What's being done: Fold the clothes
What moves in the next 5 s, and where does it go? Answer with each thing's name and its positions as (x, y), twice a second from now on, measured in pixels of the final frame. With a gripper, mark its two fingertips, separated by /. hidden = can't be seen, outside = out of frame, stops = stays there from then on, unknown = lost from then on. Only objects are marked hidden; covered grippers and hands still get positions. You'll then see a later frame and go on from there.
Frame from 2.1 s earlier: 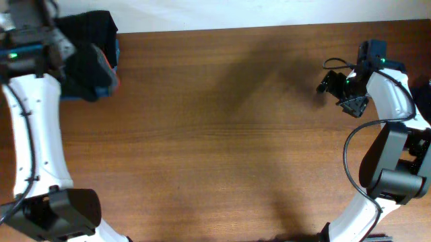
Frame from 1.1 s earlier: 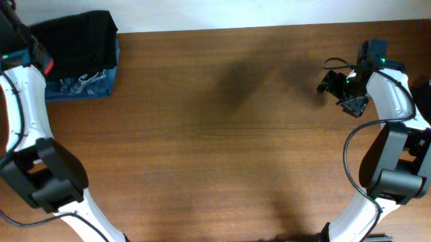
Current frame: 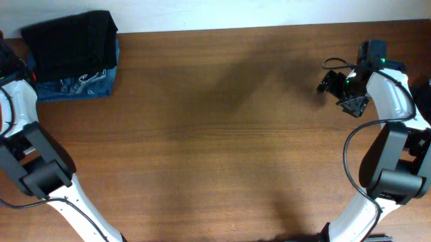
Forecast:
black shorts with red waistband: (8, 64) (7, 66) (30, 63) (50, 54) (54, 49) stops
robot's left gripper: outside outside (39, 36)/(42, 36) (79, 35)/(82, 35) (95, 33)/(101, 33) (102, 31)/(120, 32) (91, 28)/(117, 29) (44, 39)/(66, 32) (42, 35)/(47, 33) (43, 37)/(49, 35) (38, 28)/(44, 26)

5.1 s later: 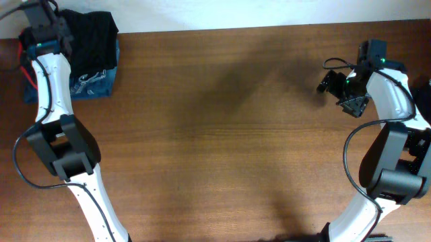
robot's left gripper: (43, 28)/(49, 26) (67, 35)/(69, 34) (67, 31)/(67, 30) (50, 26)/(50, 26) (43, 42)/(43, 42) (42, 31)/(42, 31) (66, 23)/(66, 23) (62, 27)/(74, 23) (25, 8)/outside (30, 40)/(69, 24) (45, 57)/(94, 64)

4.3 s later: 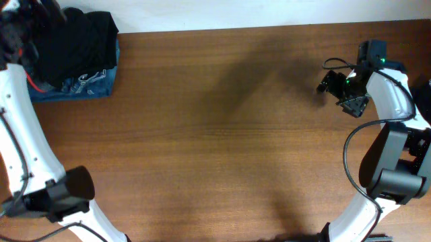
robot's left gripper: (23, 28)/(58, 6) (43, 49)/(89, 49) (61, 76)/(114, 99) (99, 122)/(146, 158) (104, 123)/(147, 156) (122, 127)/(158, 157) (140, 137)/(172, 172) (168, 142)/(191, 181) (144, 137)/(179, 159) (120, 152)/(153, 152) (109, 155)/(142, 151)

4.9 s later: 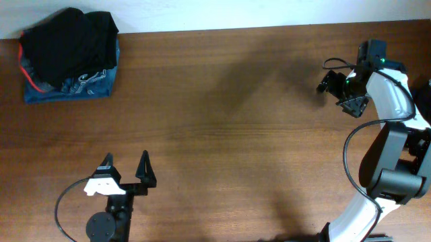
robot's right gripper: (319, 91)/(343, 109) (319, 91)/(343, 109) (319, 91)/(343, 109) (319, 91)/(343, 109) (310, 77)/(337, 94) (285, 76)/(322, 84) (299, 131)/(332, 138) (311, 146)/(341, 153) (317, 137)/(345, 143) (314, 140)/(342, 147) (314, 140)/(342, 147)

